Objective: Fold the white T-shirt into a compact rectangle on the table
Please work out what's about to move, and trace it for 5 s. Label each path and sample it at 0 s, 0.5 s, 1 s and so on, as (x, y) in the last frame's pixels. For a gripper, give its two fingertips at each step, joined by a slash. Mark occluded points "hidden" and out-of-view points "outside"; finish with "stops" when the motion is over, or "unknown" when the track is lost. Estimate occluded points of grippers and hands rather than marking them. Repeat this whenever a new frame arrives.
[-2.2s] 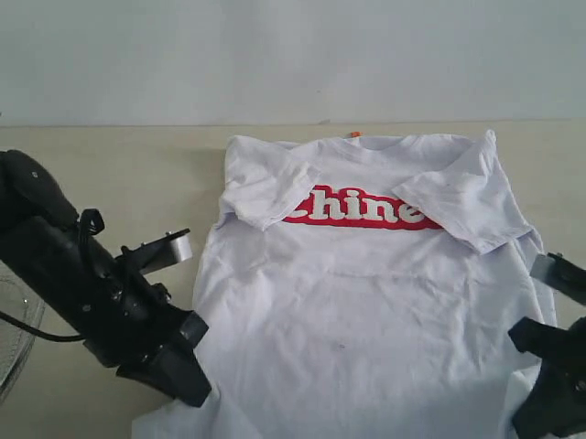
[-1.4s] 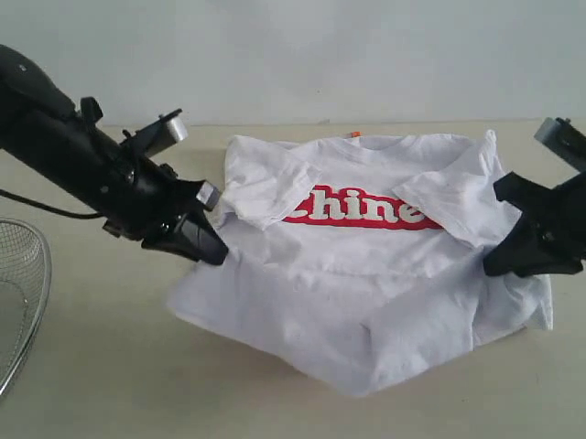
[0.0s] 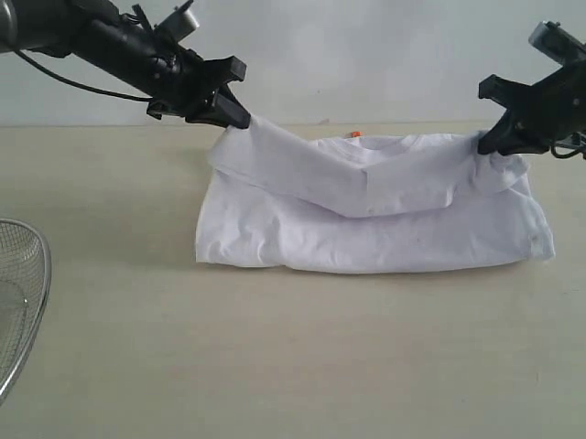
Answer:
robot's left gripper: (246, 125)/(249, 124) (246, 125)/(249, 124) (244, 129)/(247, 128) (242, 102)/(245, 101) (235, 118)/(238, 117) (230, 133)/(233, 132) (211, 132)/(246, 122) (186, 180)/(218, 171) (221, 217)/(254, 210) stops
robot's right gripper: (479, 150)/(479, 150) (491, 133)/(492, 133) (482, 142)/(482, 142) (483, 125)/(483, 125) (488, 146)/(488, 146) (486, 151)/(486, 151) (465, 133)/(502, 150) (506, 214)/(548, 225) (504, 230)/(546, 238) (526, 239)/(527, 239) (551, 243)/(551, 243)

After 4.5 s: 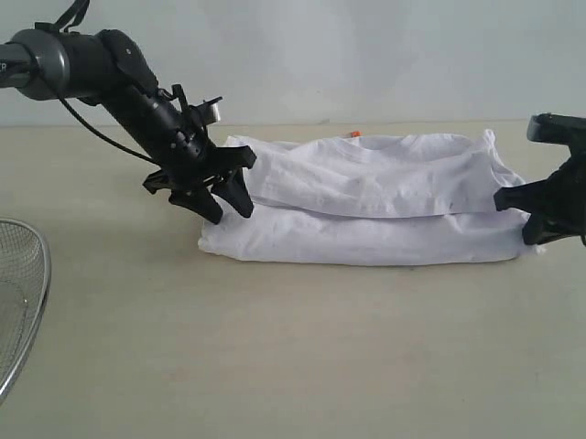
white T-shirt: (369, 201) (376, 201) (381, 202) (381, 202) (381, 202) (381, 203) (379, 207) (373, 214) (365, 242) (354, 286) (346, 308)
robot's left gripper: (221, 221)/(253, 214) (221, 220)/(252, 214) (221, 221)/(252, 215) (206, 235)/(243, 228) (221, 239)/(259, 234) (225, 257)/(252, 254) (229, 262)/(232, 262) (216, 247)/(220, 247) (190, 288)/(194, 288) (154, 364)/(158, 364) (132, 376)/(171, 380)
robot's right gripper: (526, 239)/(527, 239) (551, 243)/(551, 243) (543, 245)/(573, 243) (533, 245)/(580, 242) (530, 241)/(577, 239) (533, 241)/(571, 240) (548, 246)/(549, 246) (549, 269)/(550, 269) (558, 296)/(559, 297) (584, 347)/(584, 347) (550, 347)/outside

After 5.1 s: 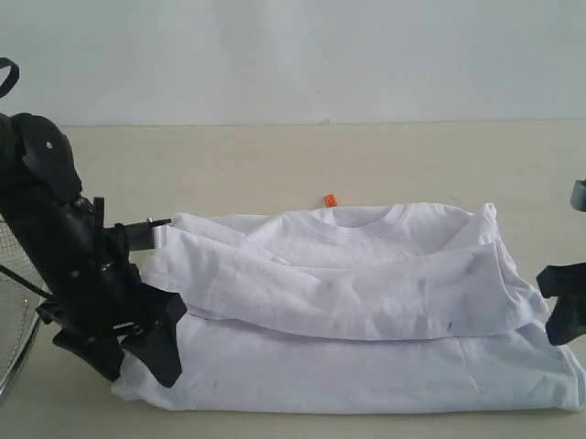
robot's left gripper: (125, 379)/(176, 383) (149, 304)/(200, 307) (150, 302)/(201, 306) (151, 298)/(202, 302) (151, 298)/(202, 302) (151, 298)/(202, 302) (168, 296)/(209, 296) (196, 309)/(199, 310) (198, 310)/(201, 310) (209, 214)/(212, 214) (206, 225)/(209, 226)
robot's right gripper: (548, 338)/outside (532, 287)/(578, 292) (510, 304)/(550, 307) (519, 285)/(519, 285) (508, 214)/(508, 214) (515, 201)/(516, 202) (515, 211)/(515, 211) (518, 207)/(518, 207) (518, 207)/(518, 207) (516, 200)/(526, 203) (428, 251)/(429, 251)

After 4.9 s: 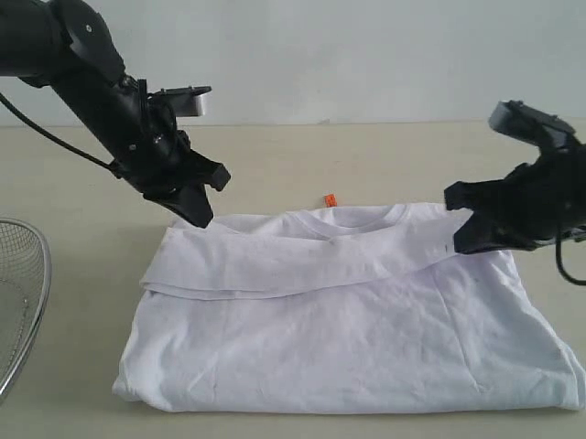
robot's right gripper: (461, 242)/(462, 242) (386, 294)/(386, 294) (389, 303)/(390, 303) (366, 204)/(366, 204) (368, 212)/(368, 212) (443, 262)/(443, 262) (447, 267)/(448, 267) (439, 247)/(439, 247) (380, 147)/(380, 147) (402, 243)/(402, 243) (358, 274)/(358, 274)

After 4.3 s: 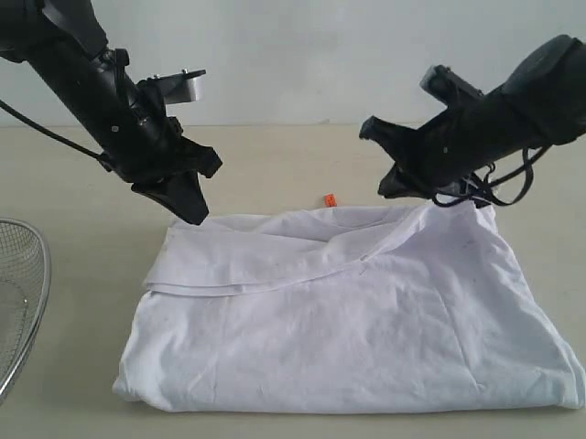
robot's left gripper: (201, 222)/(204, 222) (201, 222)/(204, 222) (202, 222)/(205, 222) (198, 229)/(201, 229) (190, 211)/(193, 211) (194, 206)/(197, 207) (197, 205)/(200, 206) (200, 206)/(203, 207) (198, 210)/(201, 210) (216, 224)/(219, 224) (206, 303)/(209, 304)
robot's right gripper: (380, 192)/(380, 192) (366, 275)/(367, 276) (331, 233)/(331, 233) (308, 180)/(308, 180) (304, 222)/(304, 222) (297, 282)/(298, 282) (302, 274)/(302, 274) (284, 277)/(284, 277) (273, 225)/(273, 225) (263, 188)/(263, 188) (277, 117)/(277, 117)

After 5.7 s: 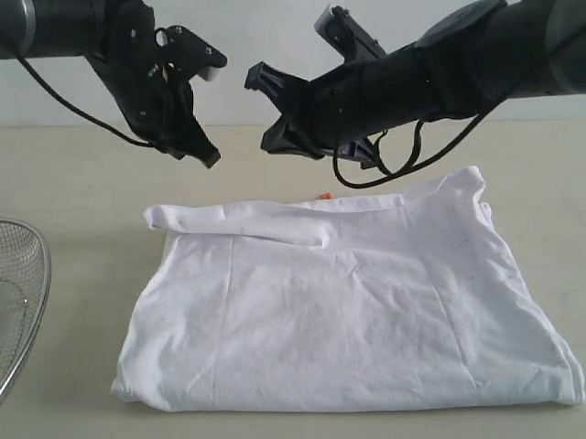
robot's left gripper: (180, 152)/(182, 154) (169, 228)/(171, 230) (204, 277)/(207, 279) (206, 277)/(209, 279) (166, 260)/(169, 261) (140, 242)/(144, 243) (169, 217)/(173, 217) (184, 209)/(187, 209) stops
robot's right gripper: (262, 146)/(262, 146) (274, 206)/(274, 206) (274, 206)/(274, 206) (270, 211)/(270, 211) (270, 211)/(270, 211) (283, 212)/(283, 212) (358, 192)/(358, 192) (406, 202)/(406, 202) (402, 216)/(403, 216) (415, 204)/(416, 204) (406, 147)/(406, 147)

